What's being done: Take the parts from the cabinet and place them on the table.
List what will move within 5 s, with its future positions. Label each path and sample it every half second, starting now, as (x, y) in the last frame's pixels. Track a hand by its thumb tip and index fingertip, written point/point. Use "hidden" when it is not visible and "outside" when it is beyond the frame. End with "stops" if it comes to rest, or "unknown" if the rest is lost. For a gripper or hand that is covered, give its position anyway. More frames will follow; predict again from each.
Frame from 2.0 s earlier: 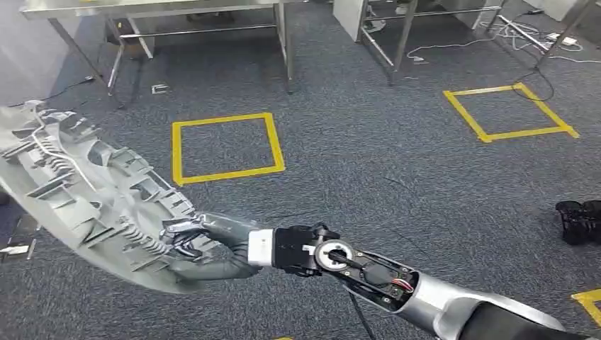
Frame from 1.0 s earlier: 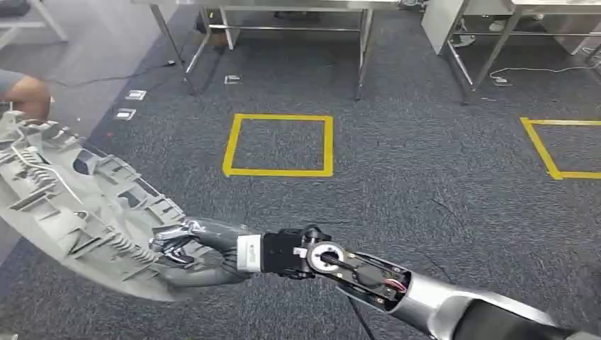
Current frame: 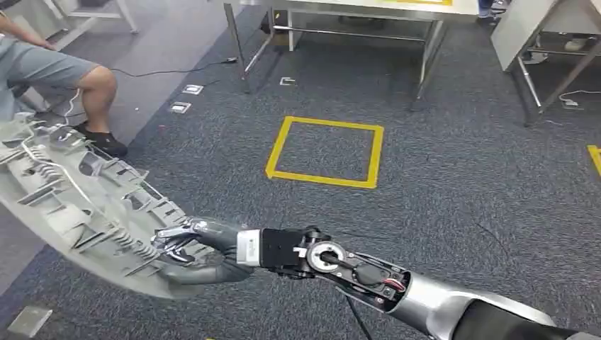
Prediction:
gray plastic hubcap: (90, 204) (101, 198) (98, 200) (107, 198) (109, 195) (116, 192) (128, 186) (142, 183) (151, 181) (153, 182) (153, 176)
right robot hand: (162, 272)/(154, 239) (177, 267)/(167, 233) (167, 267)/(159, 234) (175, 265)/(168, 231) (174, 262)/(166, 228) (178, 256)/(175, 224) (181, 249)/(179, 217) (189, 242)/(189, 211) (195, 240)/(196, 209) (198, 240)/(199, 210) (192, 232)/(194, 204)

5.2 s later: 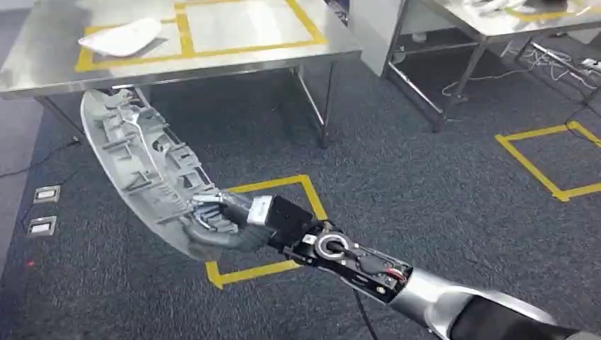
gray plastic hubcap: (153, 173) (171, 168) (184, 168) (186, 169) (186, 166) (185, 165) (184, 164) (191, 168) (185, 167) (189, 153) (178, 138)
right robot hand: (189, 228)/(192, 200) (198, 223)/(205, 195) (206, 220)/(214, 193) (207, 220)/(214, 194) (204, 220)/(211, 193) (203, 219)/(209, 193) (202, 219)/(208, 193) (211, 219)/(218, 192) (206, 220)/(212, 191) (207, 209)/(214, 181) (197, 197)/(205, 168)

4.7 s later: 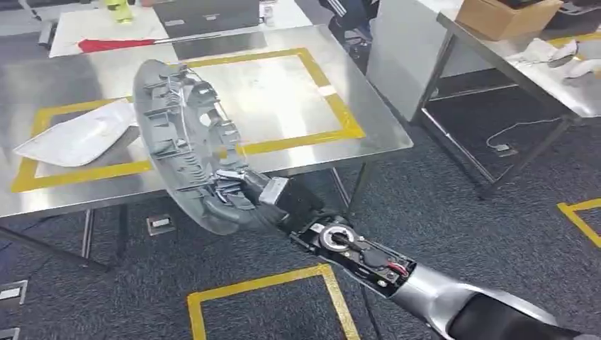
gray plastic hubcap: (192, 145) (169, 134) (180, 131) (198, 132) (215, 134) (232, 136) (236, 147) (241, 158) (221, 167) (197, 174) (159, 187)
right robot hand: (208, 203)/(215, 175) (190, 193)/(198, 164) (194, 191)/(203, 162) (206, 192)/(206, 166) (217, 194)/(208, 170) (228, 195)/(211, 174) (201, 198)/(191, 162) (174, 201)/(170, 150) (232, 188)/(200, 129) (310, 171)/(242, 107) (337, 167)/(261, 102)

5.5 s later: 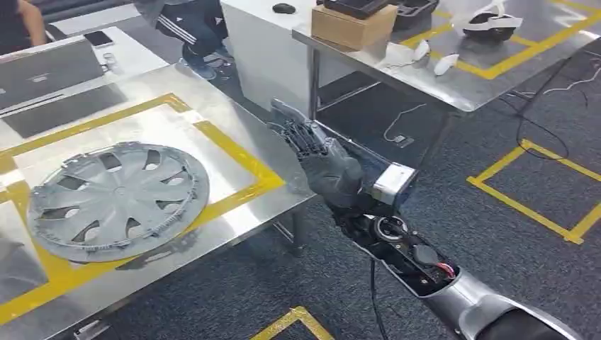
gray plastic hubcap: (118, 201) (74, 226) (30, 252) (9, 280) (0, 311) hidden hidden hidden hidden hidden hidden
right robot hand: (350, 167)/(273, 101) (354, 168)/(274, 102) (357, 169)/(274, 103) (359, 170)/(274, 103) (358, 169)/(273, 102) (363, 169)/(278, 101) (370, 169)/(286, 100) (368, 168)/(283, 99) (378, 167)/(295, 97) (376, 169)/(287, 99) (375, 168)/(283, 99)

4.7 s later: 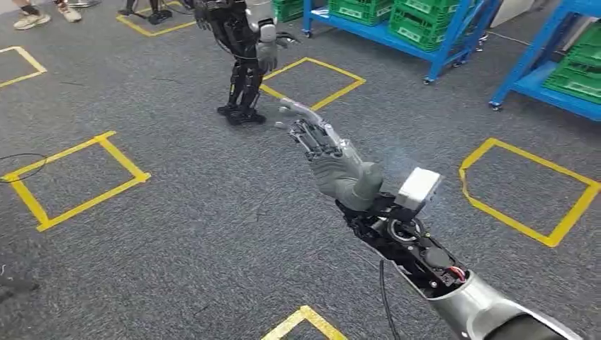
right robot hand: (373, 170)/(281, 101) (377, 167)/(285, 98) (369, 164)/(281, 95) (381, 166)/(299, 97) (393, 167)/(317, 99) (388, 172)/(333, 112) (393, 212)/(368, 171) (437, 285)/(420, 259) (453, 317)/(437, 296) outside outside

